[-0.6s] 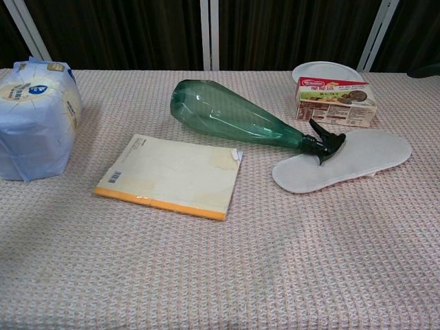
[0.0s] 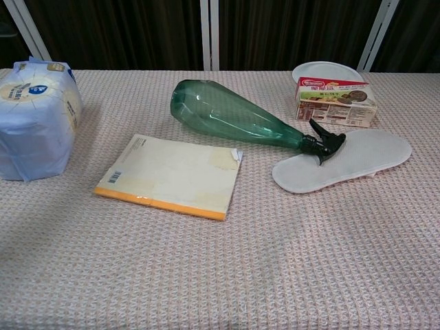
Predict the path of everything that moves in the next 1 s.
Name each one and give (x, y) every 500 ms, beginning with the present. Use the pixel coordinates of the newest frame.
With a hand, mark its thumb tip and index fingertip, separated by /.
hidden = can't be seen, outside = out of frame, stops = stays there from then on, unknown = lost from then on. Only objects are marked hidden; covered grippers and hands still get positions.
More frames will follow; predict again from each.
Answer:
left robot hand: outside (70, 32)/(119, 16) (138, 52)/(237, 2)

